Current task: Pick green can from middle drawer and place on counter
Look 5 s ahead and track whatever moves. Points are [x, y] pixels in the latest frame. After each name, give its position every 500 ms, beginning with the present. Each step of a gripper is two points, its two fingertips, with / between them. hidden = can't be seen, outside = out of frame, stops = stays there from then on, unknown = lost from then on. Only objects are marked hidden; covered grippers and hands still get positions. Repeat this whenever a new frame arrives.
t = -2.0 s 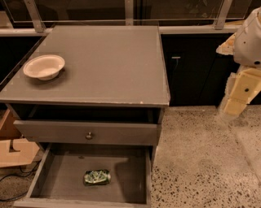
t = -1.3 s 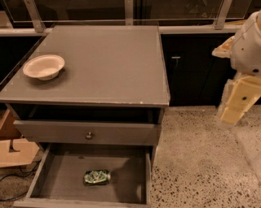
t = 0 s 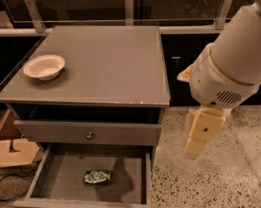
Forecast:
robot gripper: [190, 157]/[178, 78] [178, 164]/[167, 86] [165, 171]/[156, 93] [149, 180]/[143, 104] [129, 191]/[127, 121] [122, 194]/[120, 128] [114, 197]/[113, 136] [111, 198]/[109, 141] [107, 199]/[106, 146] [104, 204]/[105, 153] [101, 206]/[104, 156]

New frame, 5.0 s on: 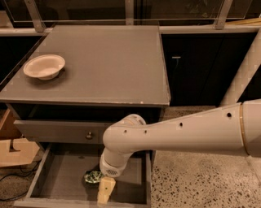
robot gripper: [101, 206]/[104, 156] [100, 205]/[104, 157] [97, 203]/[104, 156] [95, 202]/[104, 155] [93, 200]/[101, 156] [91, 197]/[99, 155] [92, 192]/[99, 153] [92, 194]/[98, 155] [90, 197]/[96, 159] [91, 196]/[97, 159] [93, 195]/[99, 160]

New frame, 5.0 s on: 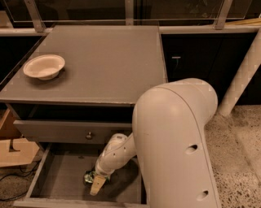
green can: [97, 178] [97, 178] [97, 178] [97, 178] [96, 179] [97, 179] [97, 178] [102, 173] [105, 171] [111, 172] [113, 169]
robot gripper: [93, 195]/[99, 160] [93, 197]/[98, 162] [92, 199]/[98, 165] [93, 193]/[97, 169] [94, 188]/[97, 173] [94, 187]/[98, 173] [95, 187]/[99, 172] [99, 182]/[103, 166] [102, 181]/[106, 165] [108, 183]/[113, 165] [110, 180]/[115, 162]

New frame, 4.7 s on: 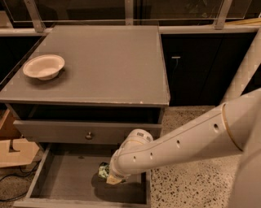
green can: [113, 172] [113, 168] [116, 162] [120, 155] [125, 149] [130, 140] [135, 132] [137, 129] [143, 121] [150, 114] [157, 110]
robot gripper: [110, 183]/[115, 165] [110, 179]/[115, 161] [113, 173]/[118, 154] [117, 166]/[123, 147] [121, 160]/[127, 140] [126, 152]/[133, 130] [131, 144]/[138, 121] [133, 142]/[140, 117] [139, 135]/[146, 108] [146, 129]/[154, 101] [152, 126]/[161, 96]

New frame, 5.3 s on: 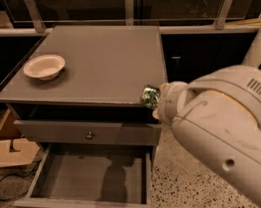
green can: [160, 101] [158, 78] [152, 66] [128, 76] [103, 84] [111, 76] [114, 64] [109, 66] [105, 69] [103, 70] [106, 69]
robot gripper: [155, 116]/[164, 87] [154, 93]/[161, 65] [148, 81]/[154, 54] [125, 90]/[130, 64] [102, 97]/[105, 72] [111, 89]/[112, 64] [113, 76]/[114, 53] [109, 78]/[109, 56] [105, 80]/[105, 59] [104, 81]/[103, 60] [106, 79]/[106, 59]

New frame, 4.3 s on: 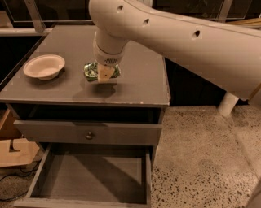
green can: [102, 71] [105, 70] [107, 69] [110, 68] [111, 67] [110, 69] [109, 72] [107, 74] [106, 75] [106, 76] [106, 77]
robot gripper: [103, 82]/[102, 61] [105, 80]/[105, 59] [108, 78]/[108, 58] [110, 77]/[110, 57] [111, 76]/[112, 57] [110, 78]/[110, 59] [108, 80]/[109, 62] [107, 82]/[107, 64] [106, 84]/[106, 63] [106, 86]/[106, 62] [106, 89]/[105, 61]

